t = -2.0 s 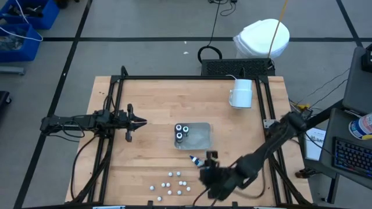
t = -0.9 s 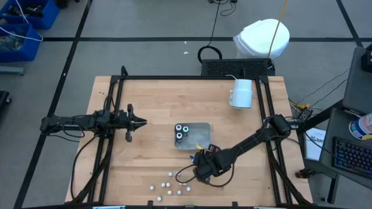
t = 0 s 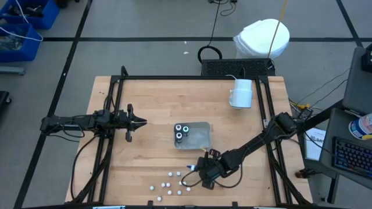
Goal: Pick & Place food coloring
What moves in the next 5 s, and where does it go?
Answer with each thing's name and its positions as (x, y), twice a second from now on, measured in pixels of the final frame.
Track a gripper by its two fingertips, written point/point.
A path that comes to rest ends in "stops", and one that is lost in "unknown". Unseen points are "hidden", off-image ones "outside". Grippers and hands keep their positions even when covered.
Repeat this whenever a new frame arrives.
blue food coloring bottle: (195, 168) (184, 166) (178, 156) (173, 147) (170, 141) stops
robot's left gripper: (148, 121)/(148, 123) (148, 122)/(147, 125) (145, 133)/(143, 138) (160, 135)/(157, 149) (173, 138)/(171, 149) (171, 140)/(170, 147) stops
robot's right gripper: (203, 172)/(204, 168) (190, 169)/(190, 164) (179, 148)/(181, 144) (172, 144)/(172, 139) (172, 142)/(173, 138) (172, 143)/(173, 138) (172, 143)/(173, 138) (173, 143)/(173, 137) (173, 147)/(174, 135) (184, 143)/(184, 136) (211, 130)/(211, 129)

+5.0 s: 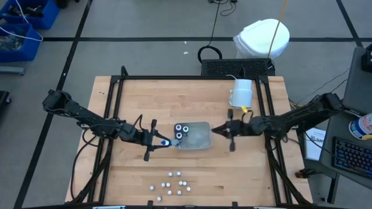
blue food coloring bottle: (170, 143) (170, 142) (170, 141) (174, 140) (188, 140) stops
robot's left gripper: (171, 141)/(170, 146) (171, 140)/(170, 146) (171, 139)/(170, 145) (174, 136)/(173, 141) (193, 138)/(193, 143) (191, 134)/(193, 139) stops
robot's right gripper: (211, 130)/(211, 129) (226, 121)/(226, 121) (231, 117)/(231, 117) (230, 124)/(230, 124) stops

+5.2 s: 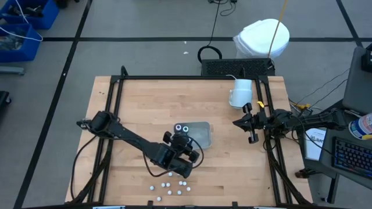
robot's left gripper: (189, 135)/(193, 138) (189, 134)/(193, 137) (188, 134)/(192, 136) (187, 134)/(191, 137) (188, 135)/(192, 137) (187, 134)/(191, 137) (186, 135)/(191, 138) (186, 134)/(192, 139) (185, 131)/(192, 138) (150, 121)/(152, 123) (154, 141)/(154, 141)

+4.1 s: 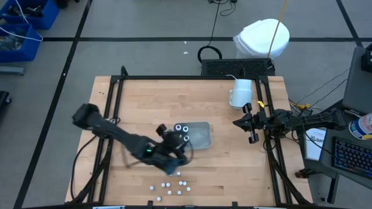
robot's left gripper: (183, 132)/(189, 140) (150, 126)/(150, 127) (153, 141)/(153, 141) (145, 146)/(145, 146) (142, 133)/(142, 133) (144, 129)/(144, 129) (142, 124)/(142, 124) (145, 125)/(145, 125) (148, 126)/(148, 127) (148, 121)/(148, 122) (150, 120)/(150, 121)
robot's right gripper: (232, 123)/(232, 123) (232, 123)/(232, 123) (232, 124)/(232, 124) (232, 124)/(232, 124) (233, 123)/(233, 123) (233, 123)/(233, 123) (232, 123)/(232, 123) (229, 123)/(229, 123) (208, 134)/(208, 134) (183, 156)/(183, 156) (189, 180)/(189, 180)

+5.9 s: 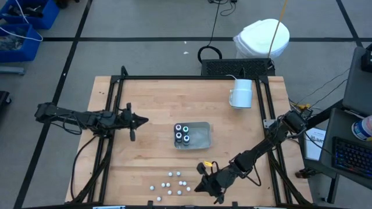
robot's left gripper: (150, 119)/(150, 120) (150, 120)/(150, 121) (150, 120)/(150, 121) (150, 120)/(150, 121) (150, 120)/(150, 121) (150, 120)/(150, 121) (150, 120)/(150, 121) (150, 120)/(150, 121) (150, 120)/(150, 121) (151, 133)/(151, 134) (148, 157)/(148, 158)

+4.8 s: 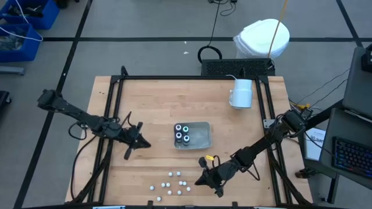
robot's left gripper: (152, 146)/(151, 147) (148, 164)/(148, 164) (151, 178)/(151, 179) (151, 182)/(150, 185) (155, 191)/(150, 201) (154, 184)/(150, 194) (154, 184)/(150, 194) (155, 187)/(152, 198) (157, 183)/(154, 193) (155, 187)/(154, 191) (156, 188)/(154, 191)

